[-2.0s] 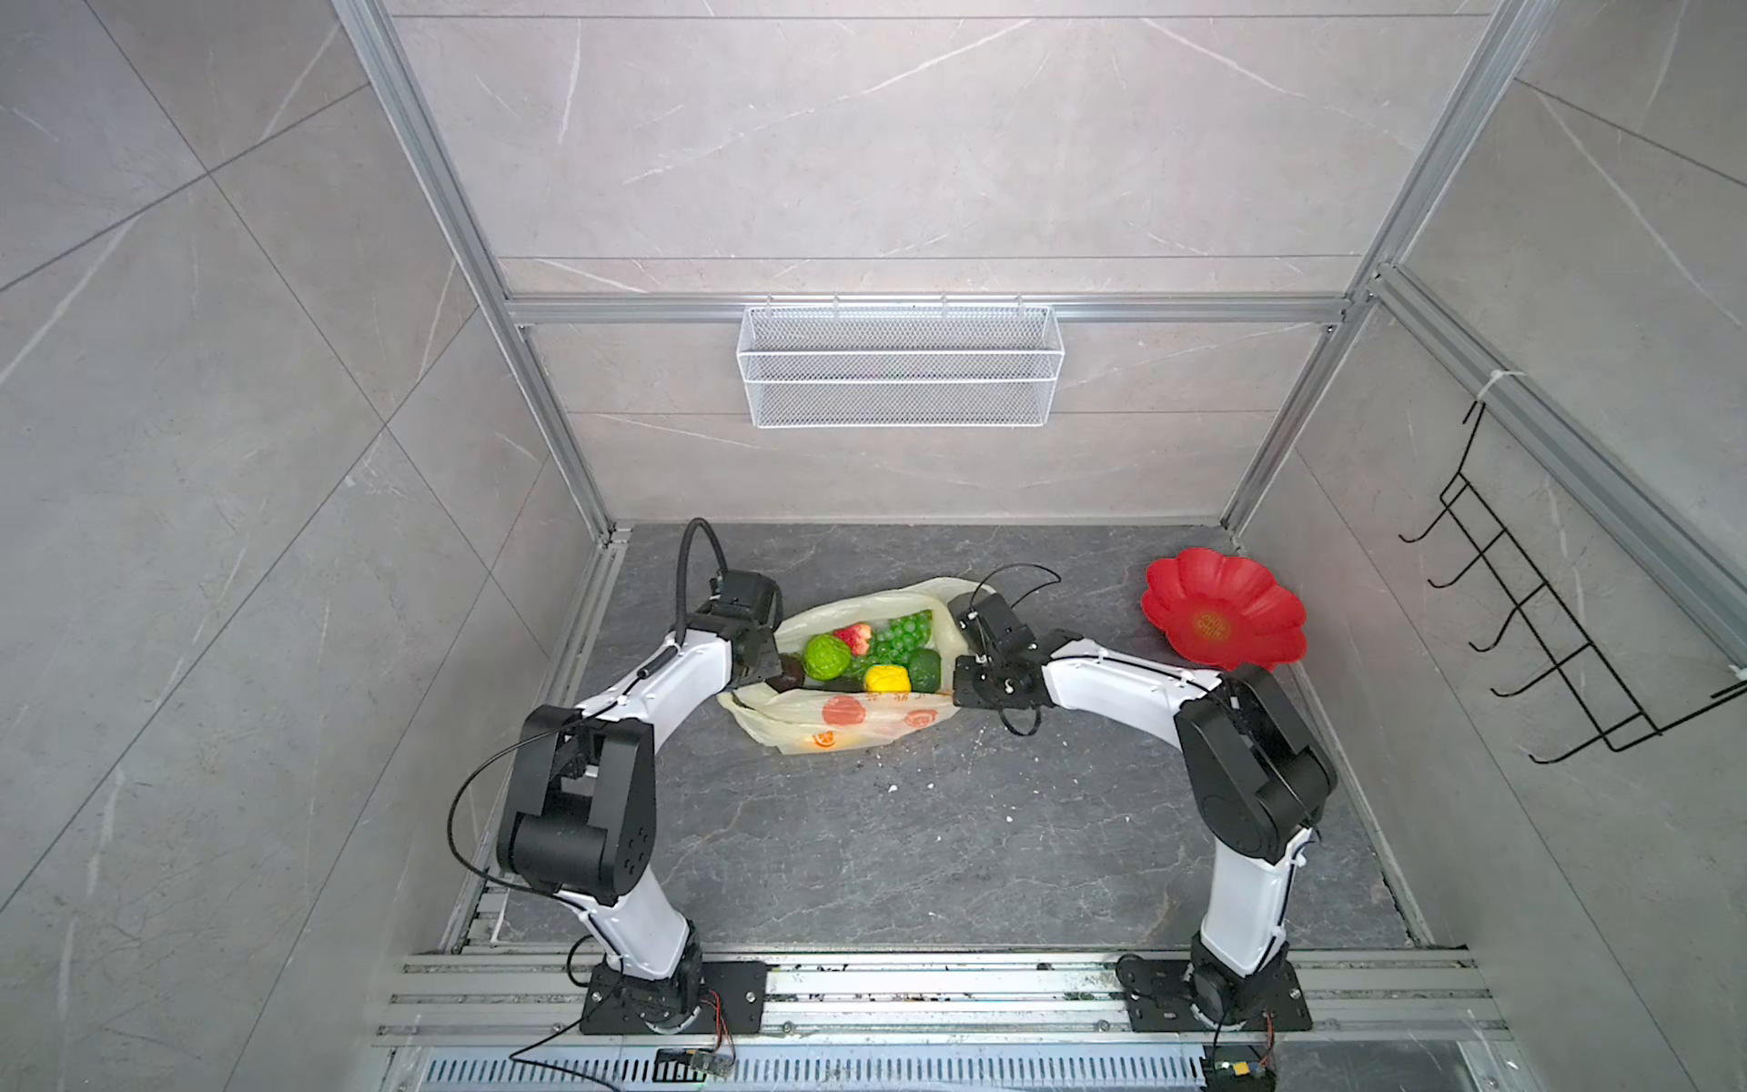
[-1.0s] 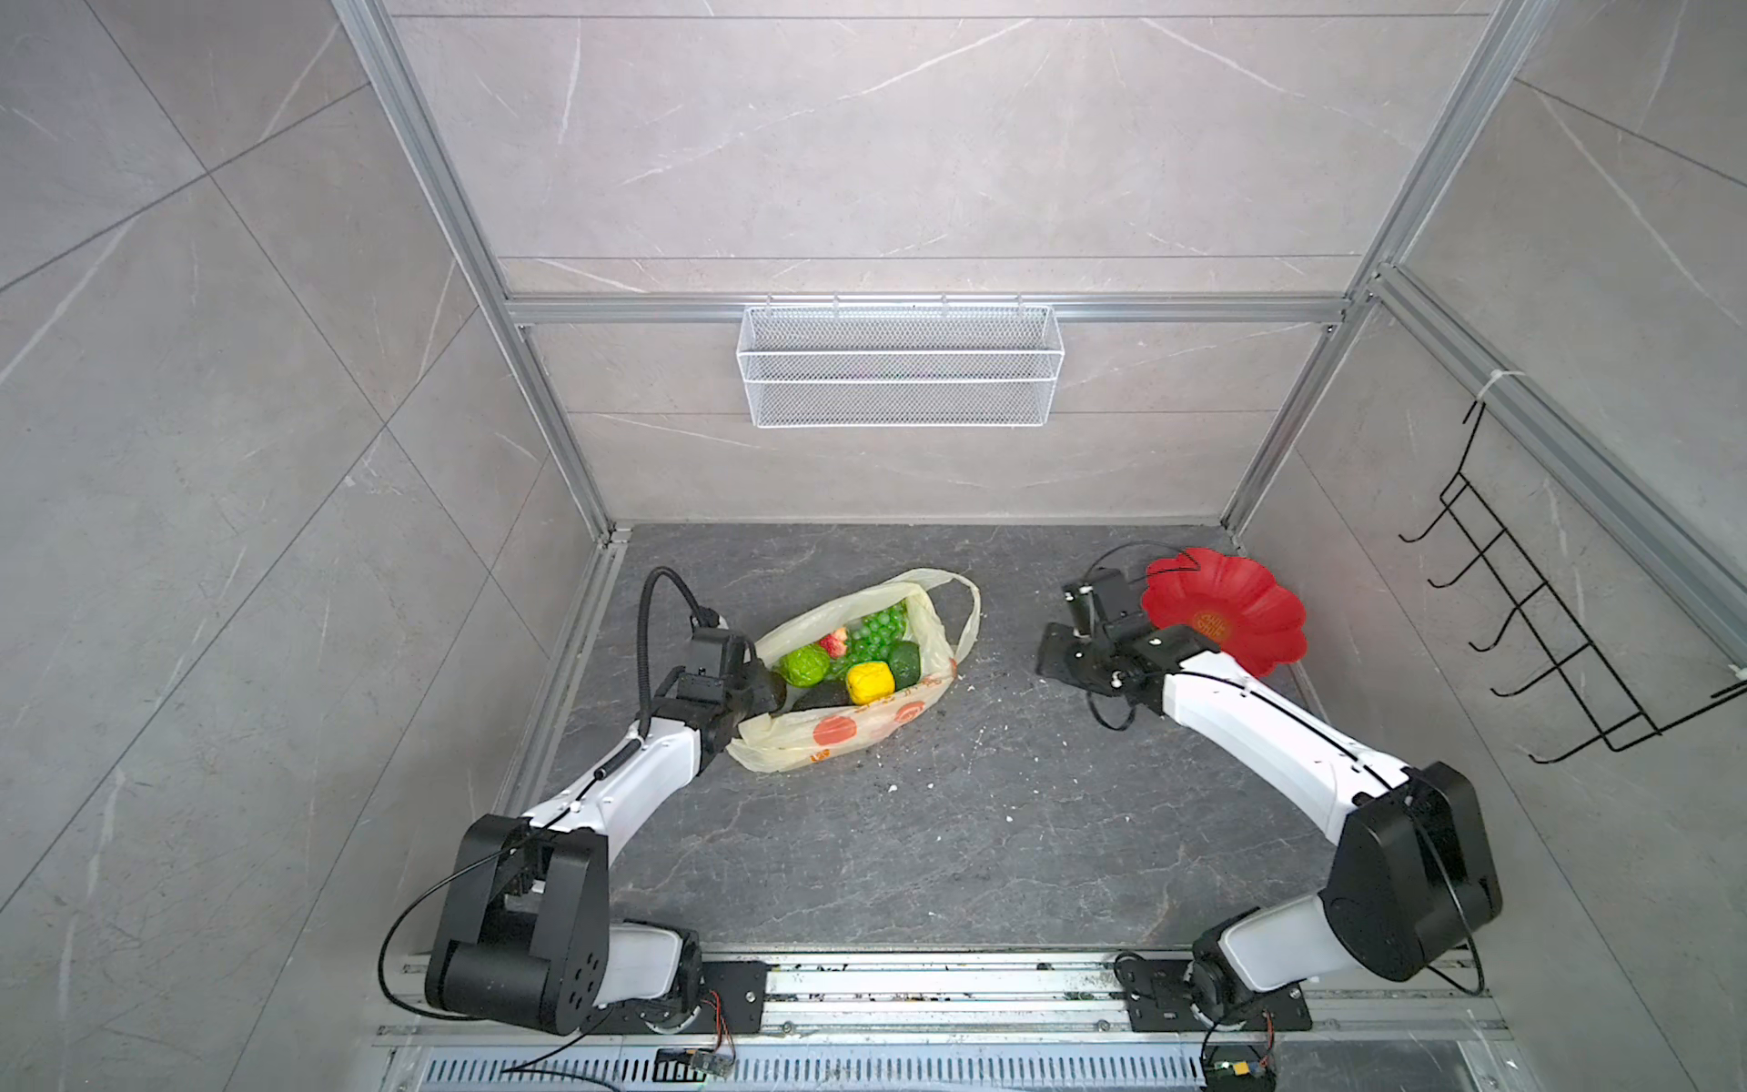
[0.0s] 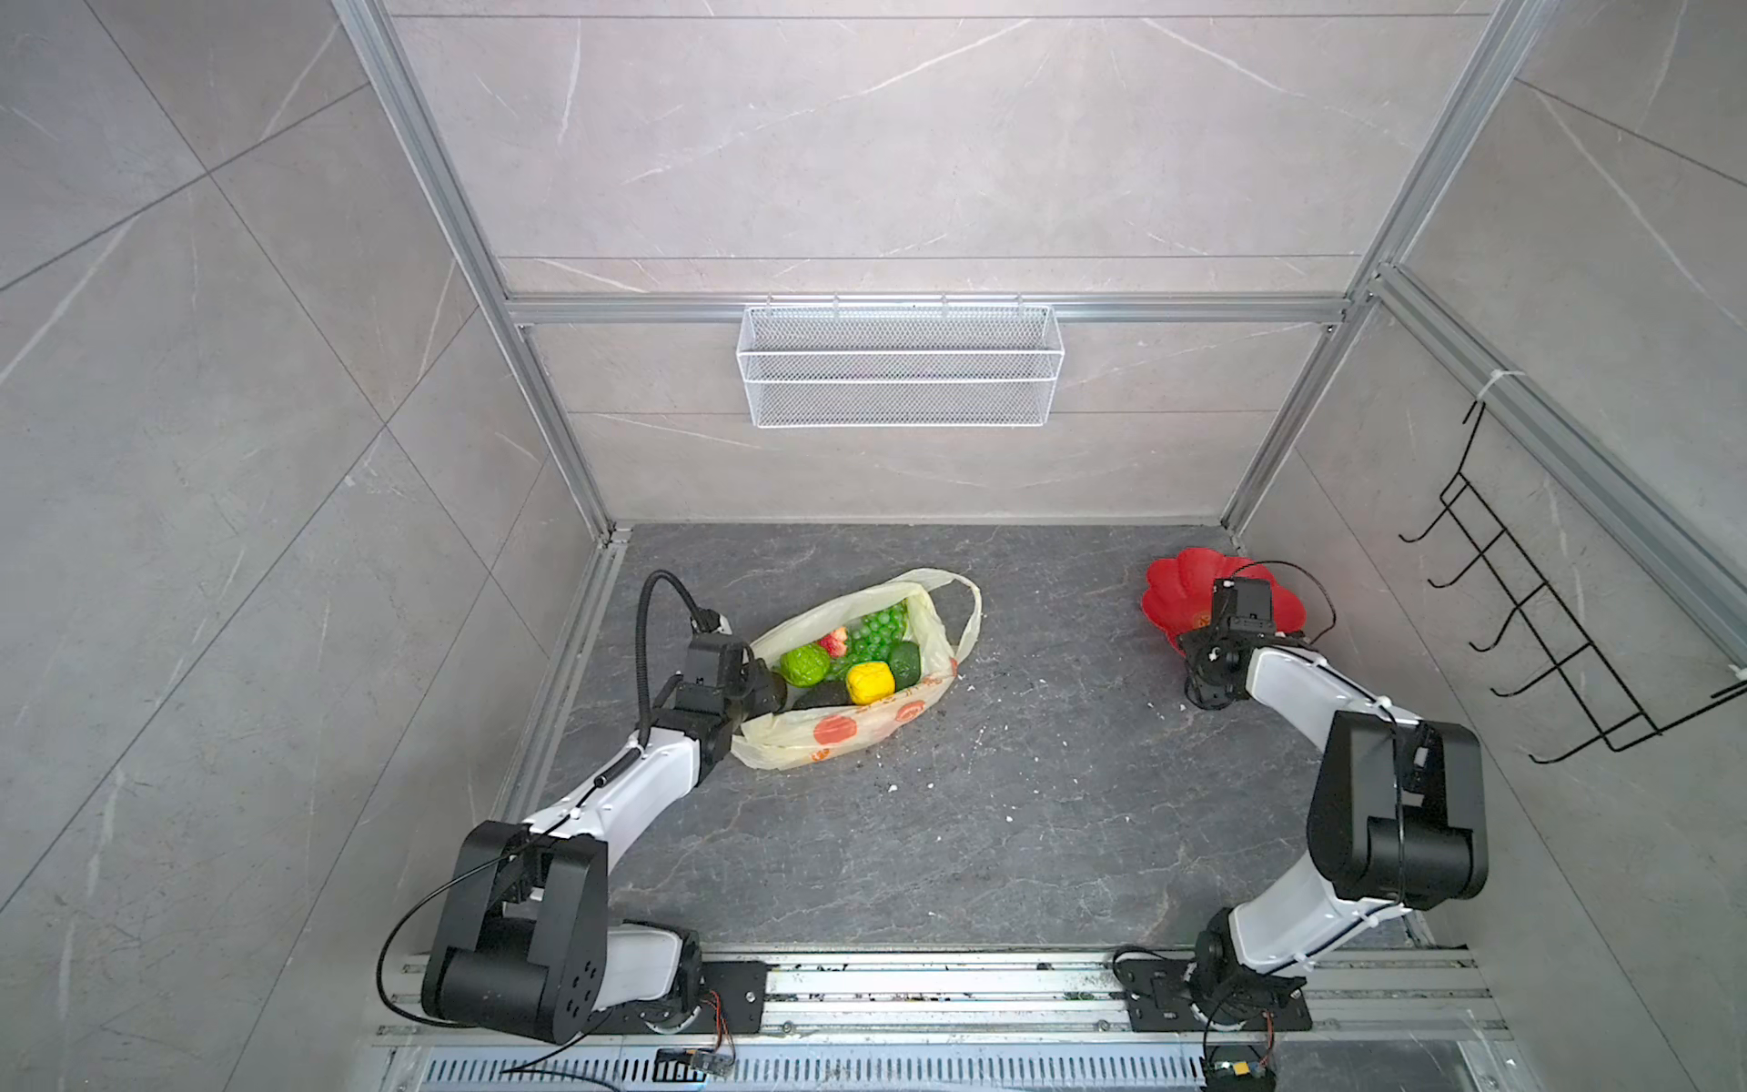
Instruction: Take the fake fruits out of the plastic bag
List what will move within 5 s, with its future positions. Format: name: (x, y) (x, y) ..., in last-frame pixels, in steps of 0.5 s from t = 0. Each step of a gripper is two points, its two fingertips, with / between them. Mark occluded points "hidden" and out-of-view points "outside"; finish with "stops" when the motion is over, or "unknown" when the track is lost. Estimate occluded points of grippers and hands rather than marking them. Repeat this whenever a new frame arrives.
red flower-shaped bowl: (1223, 609) (1218, 611) (1184, 627) (1150, 643) (1071, 701) (1017, 755) (1015, 769) stops
right gripper: (1190, 661)/(1196, 636) (1194, 656)/(1200, 645) (1184, 680)/(1189, 669) (1174, 703)/(1179, 693) (1125, 760)/(1130, 749) (1088, 802)/(1094, 789) (1085, 819)/(1094, 789) (1088, 762)/(1103, 728) (1012, 693)/(1023, 661) (942, 654)/(946, 629) (946, 666)/(949, 650)

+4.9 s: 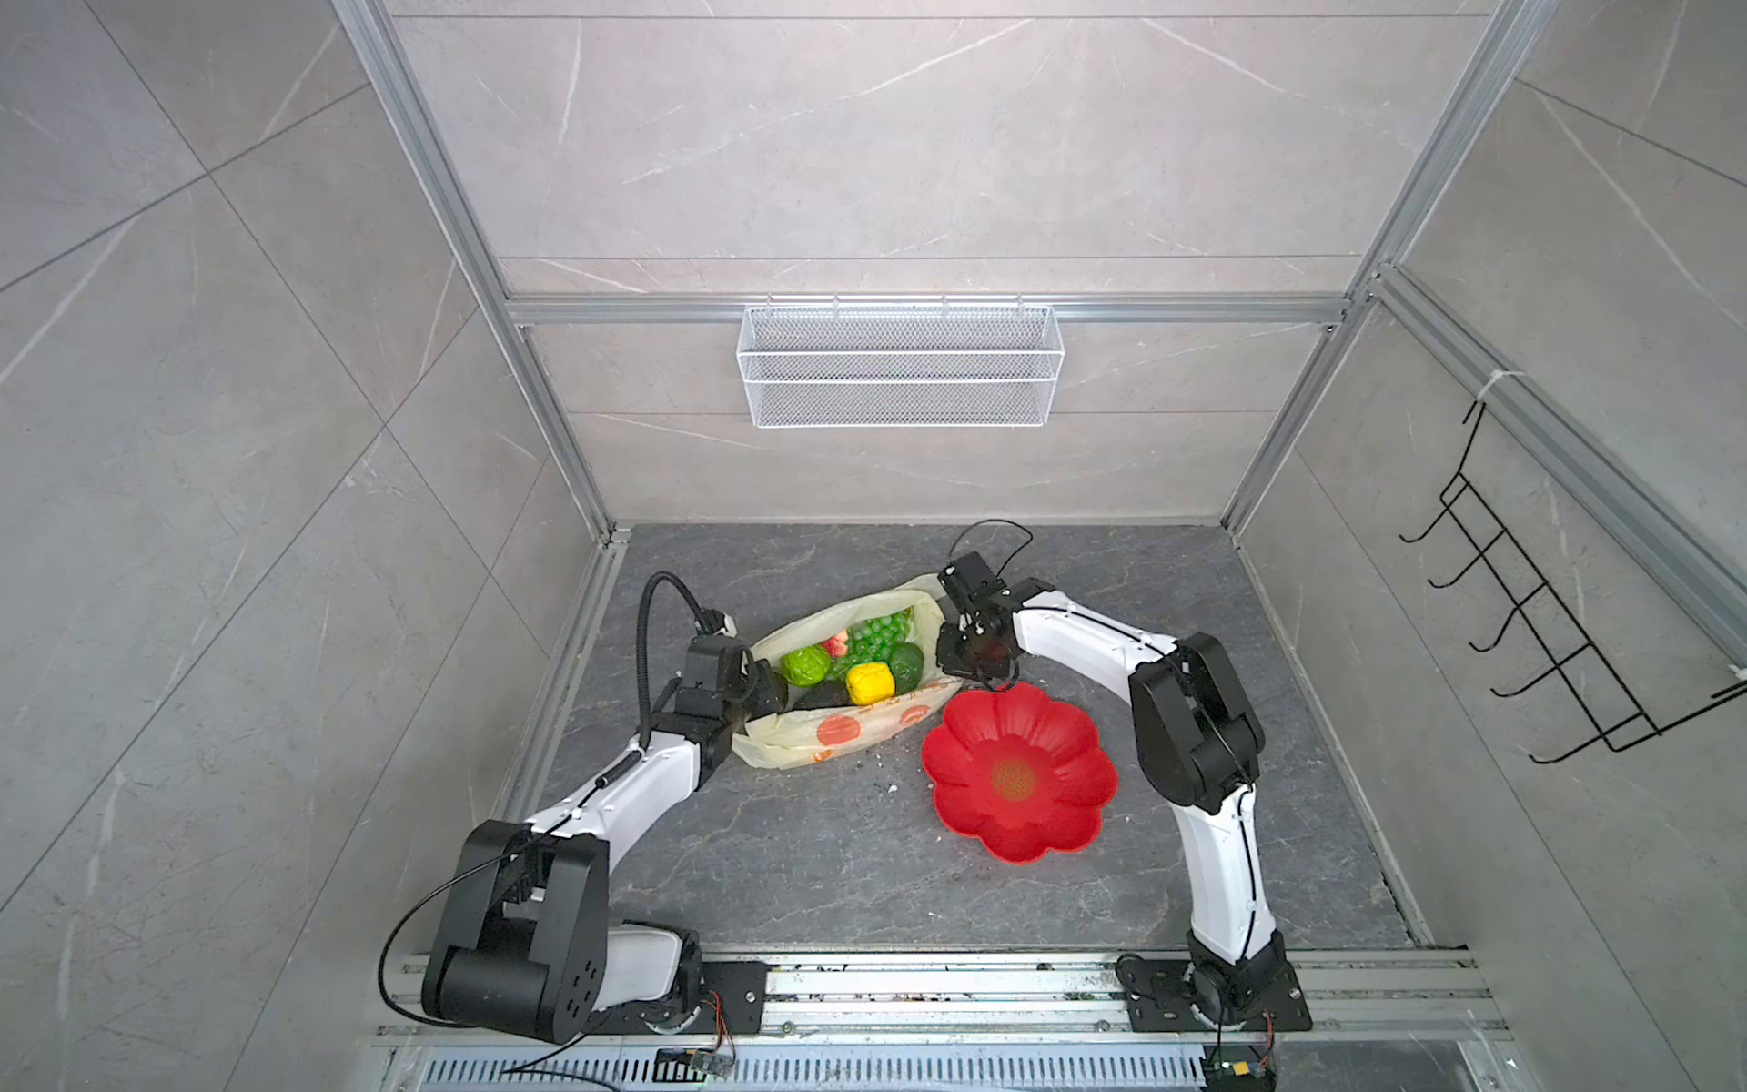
yellow fruit: (868, 682) (879, 691) (879, 691) (879, 691) (879, 691) (883, 685) (913, 677) (988, 688) (994, 713) (980, 736) (989, 740)
right gripper: (942, 663)/(944, 650) (950, 675)/(951, 652) (876, 686)/(869, 653) (862, 700)/(882, 672) (861, 702)/(891, 679) (867, 696)/(897, 674) (897, 689)/(926, 664) (979, 702)/(995, 669) (993, 728)/(1002, 693) (983, 753)/(993, 717) (991, 755)/(1000, 720)

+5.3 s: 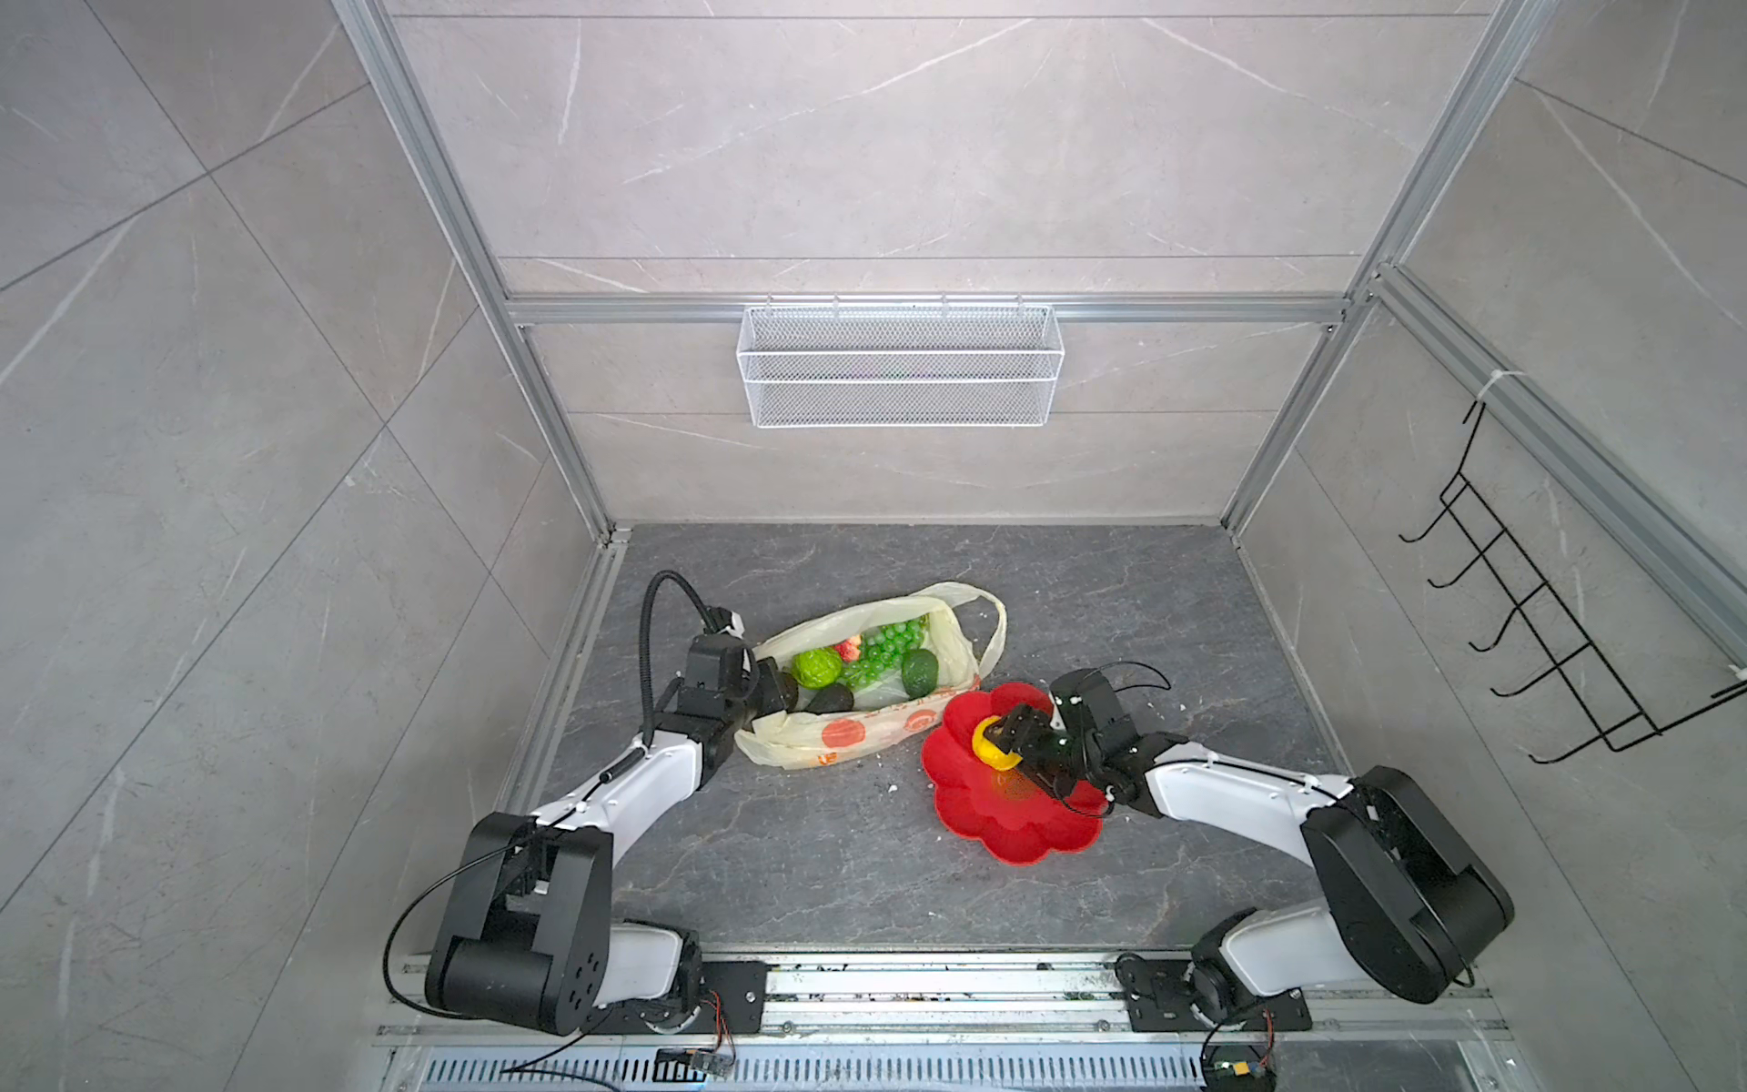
bumpy light green fruit: (816, 666) (816, 666) (816, 666) (816, 666) (816, 666) (816, 666) (816, 666) (818, 668) (829, 667) (872, 684) (958, 729)
right gripper: (996, 756)/(1005, 721) (1018, 764)/(1010, 723) (1025, 742)/(1009, 701) (955, 690)/(952, 649) (881, 674)/(877, 632) (829, 679)/(824, 636) (807, 685)/(803, 642) (807, 686)/(808, 646) (816, 684)/(822, 646) (857, 701)/(864, 662) (939, 748)/(950, 707)

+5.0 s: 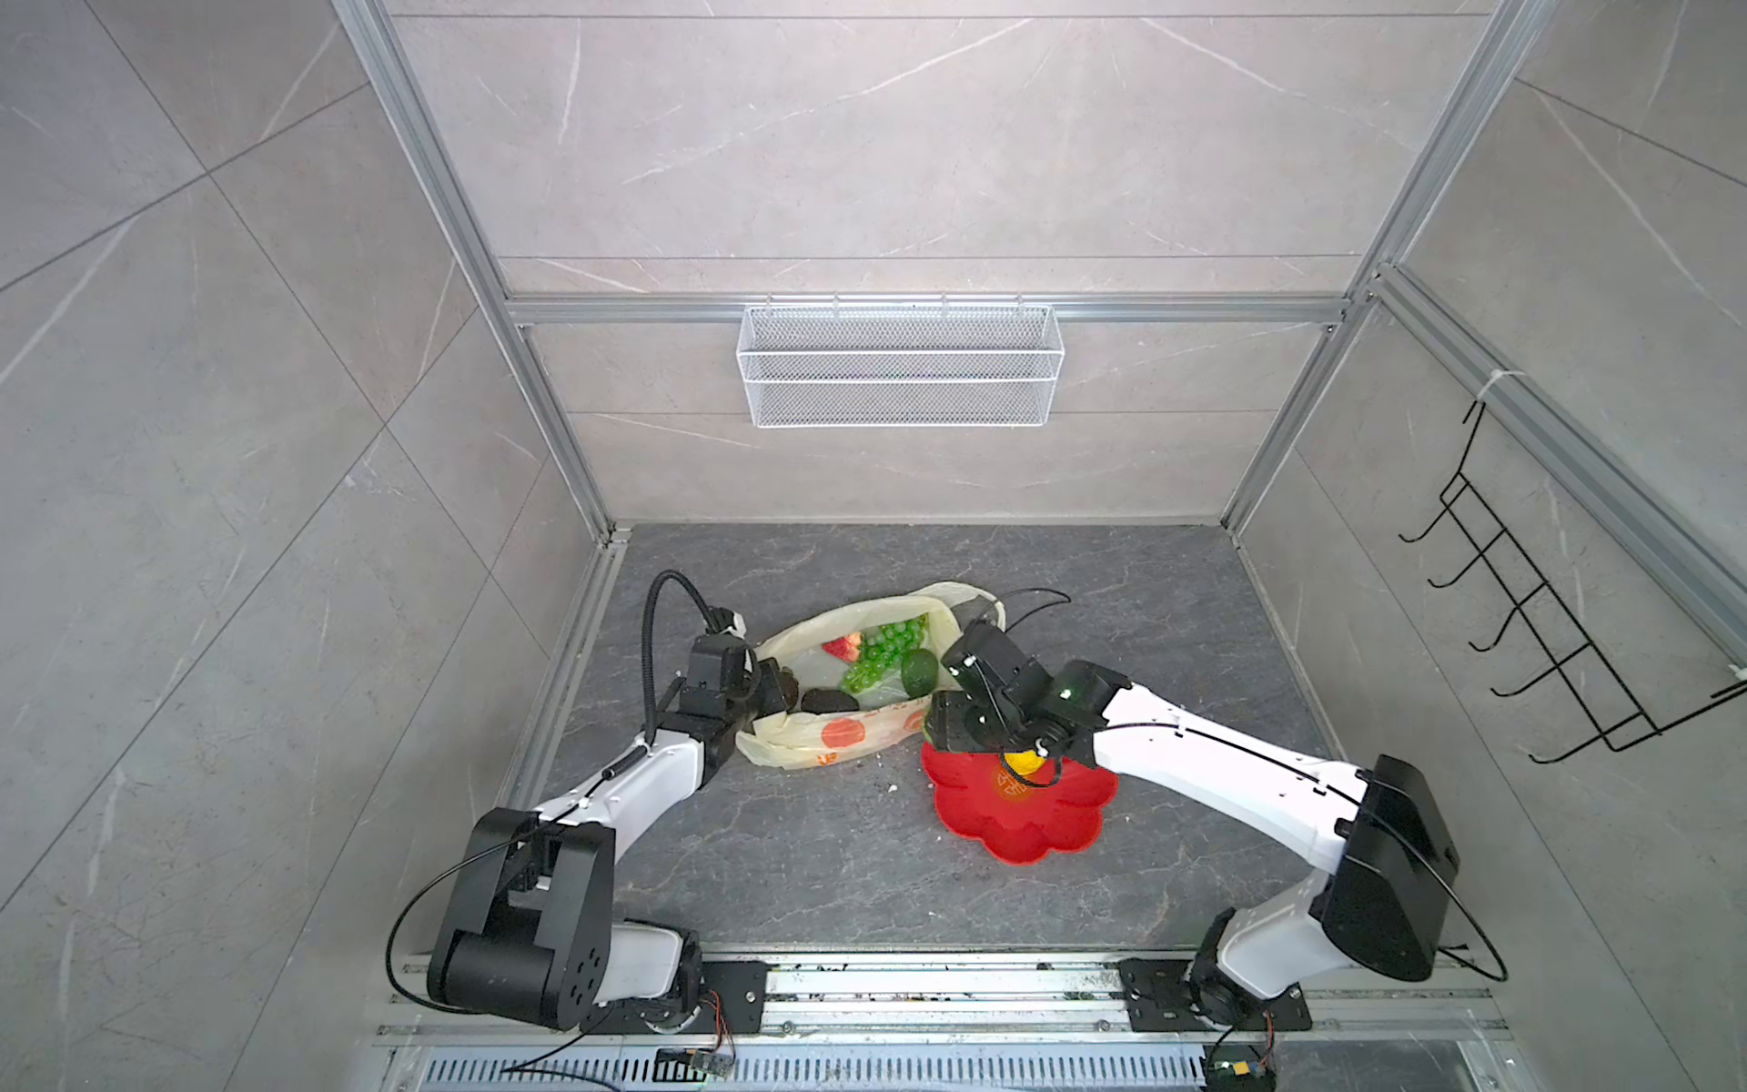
bumpy light green fruit: (958, 729) (975, 765) stops
right gripper: (939, 748)/(950, 707) (957, 778)/(976, 743) (964, 778)/(985, 745) (964, 770)/(988, 740) (964, 764)/(988, 732) (961, 762)/(994, 732) (957, 750)/(987, 719) (935, 707)/(957, 679) (895, 661)/(923, 639) (898, 667)/(927, 645) (901, 674)/(930, 651)

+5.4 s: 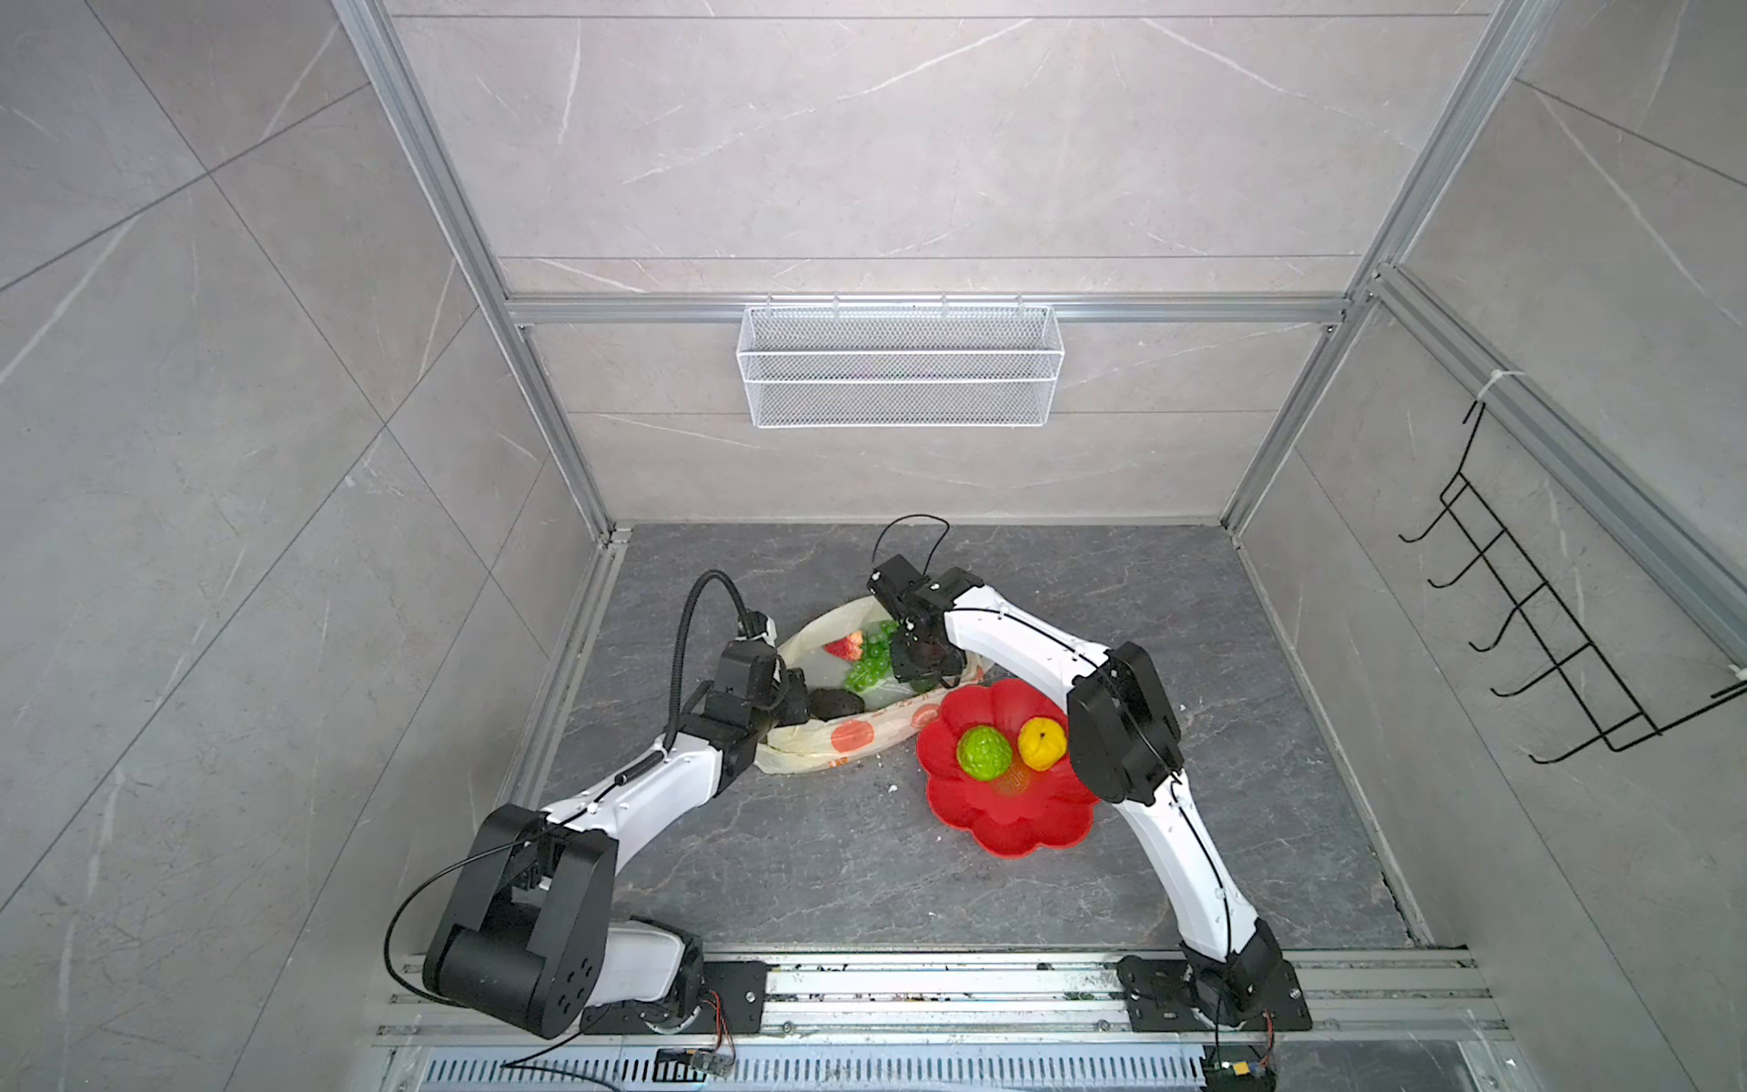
dark green lime: (920, 669) (946, 674) (997, 704) (1036, 753) (1051, 786) stops
right gripper: (904, 680)/(934, 655) (929, 686)/(959, 660) (978, 717)/(1008, 688) (1018, 765)/(1047, 735) (1035, 794)/(1062, 767) (1043, 789)/(1073, 767) (1035, 784)/(1065, 762) (1032, 784)/(1065, 762) (1032, 784)/(1073, 759) (1029, 770)/(1067, 745) (932, 747)/(953, 715)

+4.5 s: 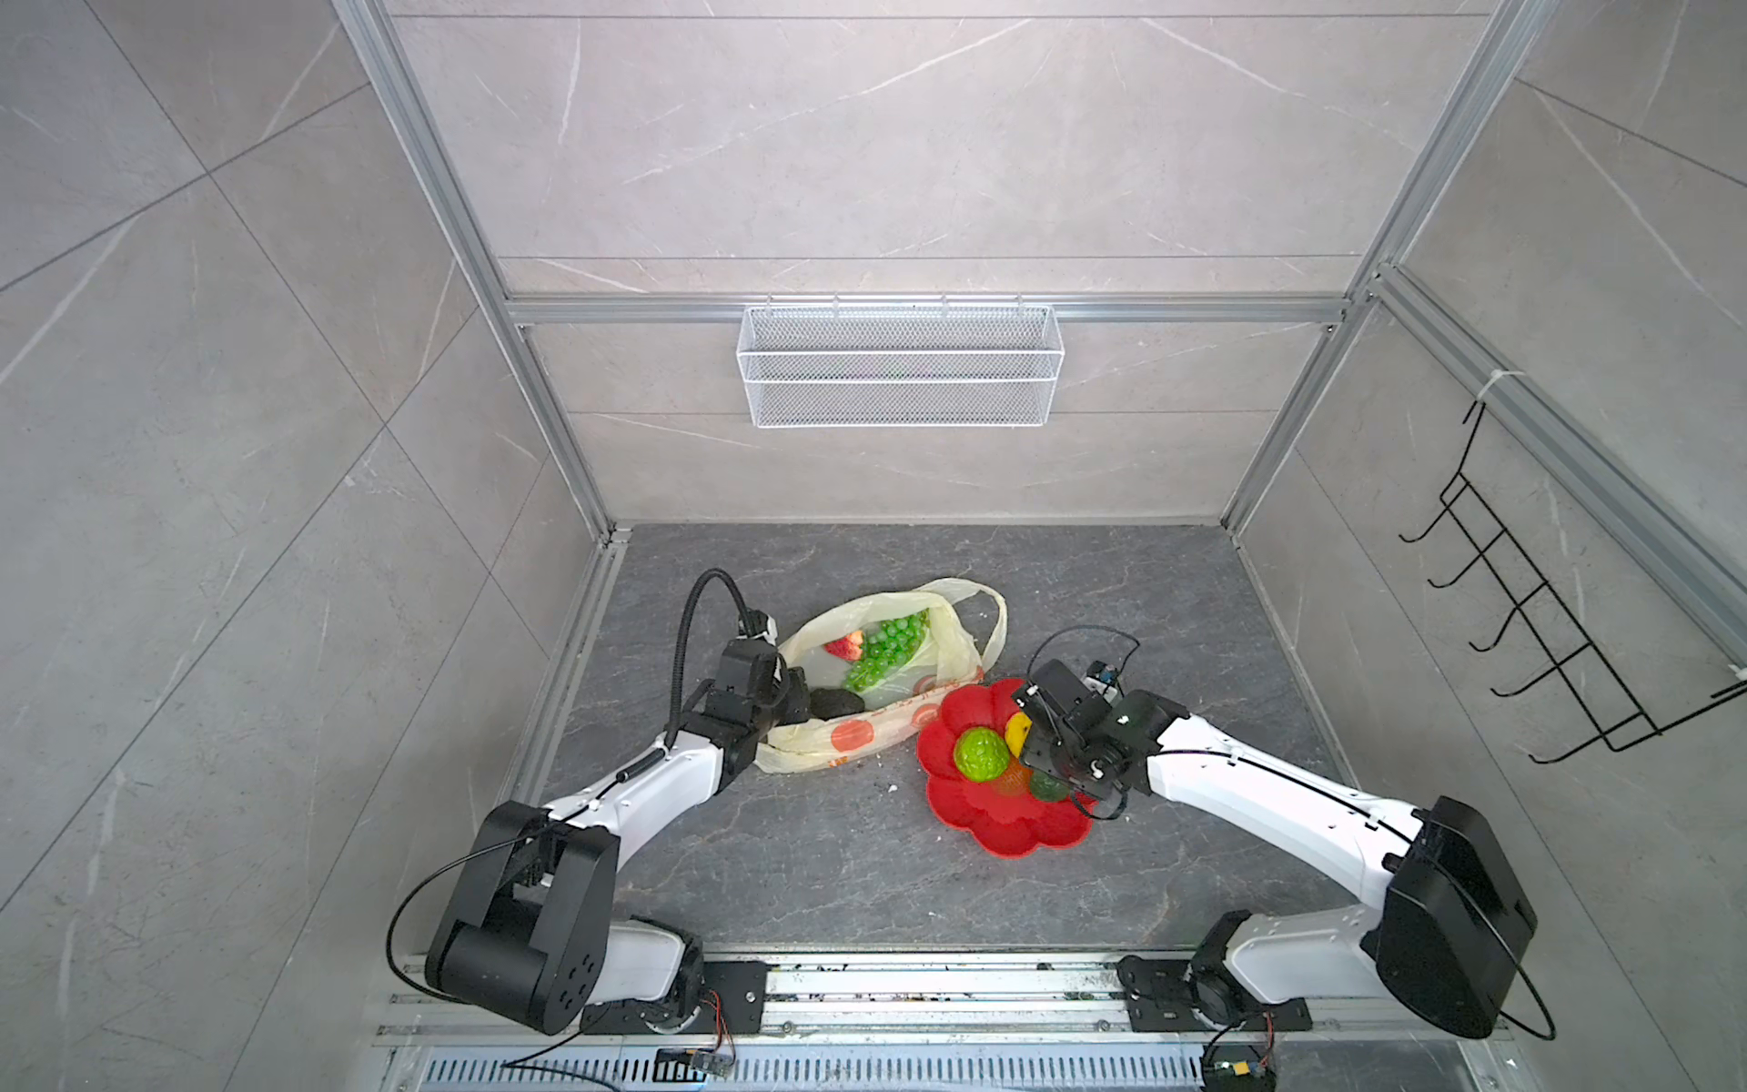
black avocado: (835, 704) (835, 704) (835, 704) (834, 706) (834, 708) (837, 709) (838, 711) (838, 712) (838, 711) (865, 706) (901, 713)
right gripper: (1029, 770)/(1067, 745) (932, 747)/(953, 715) (835, 723)/(838, 685) (834, 730)/(836, 690) (831, 731)/(836, 692) (825, 722)/(838, 689) (825, 723)/(839, 691) (826, 725)/(840, 694) (827, 724)/(841, 694) (853, 720)/(865, 689) (887, 726)/(898, 693)

